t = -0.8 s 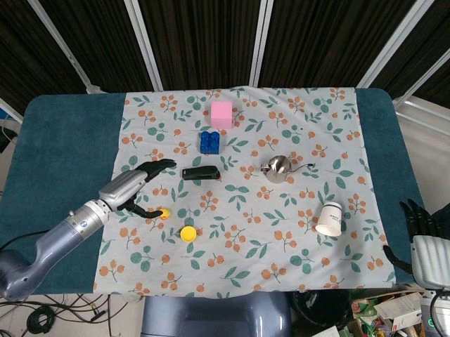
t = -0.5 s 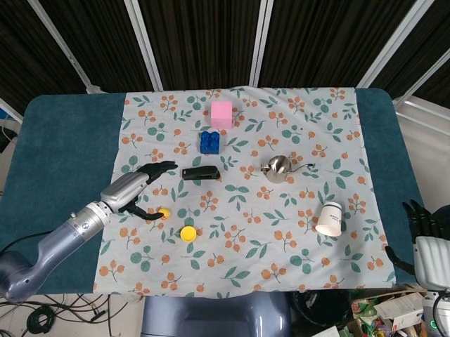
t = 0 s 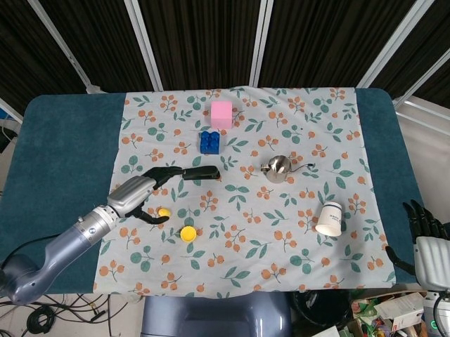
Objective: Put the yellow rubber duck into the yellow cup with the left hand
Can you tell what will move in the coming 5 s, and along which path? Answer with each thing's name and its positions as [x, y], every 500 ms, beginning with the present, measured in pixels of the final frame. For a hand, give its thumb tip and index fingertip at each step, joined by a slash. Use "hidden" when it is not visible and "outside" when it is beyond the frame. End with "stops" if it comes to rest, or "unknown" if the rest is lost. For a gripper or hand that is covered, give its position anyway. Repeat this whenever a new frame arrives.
yellow rubber duck: [164, 213] [164, 213] [164, 213] [164, 213] [164, 213] [164, 213] [164, 215] [164, 214] [174, 218] [183, 228] [187, 231]
left robot hand: [169, 218]/[185, 171] [167, 227]/[186, 183] [160, 232]/[181, 194] [151, 231]/[170, 202] [157, 227]/[169, 207] [159, 223]/[168, 208] [161, 223]/[168, 210] [162, 220]/[168, 209] [172, 224]/[178, 213] [180, 235]/[188, 224] [184, 240]/[194, 228]

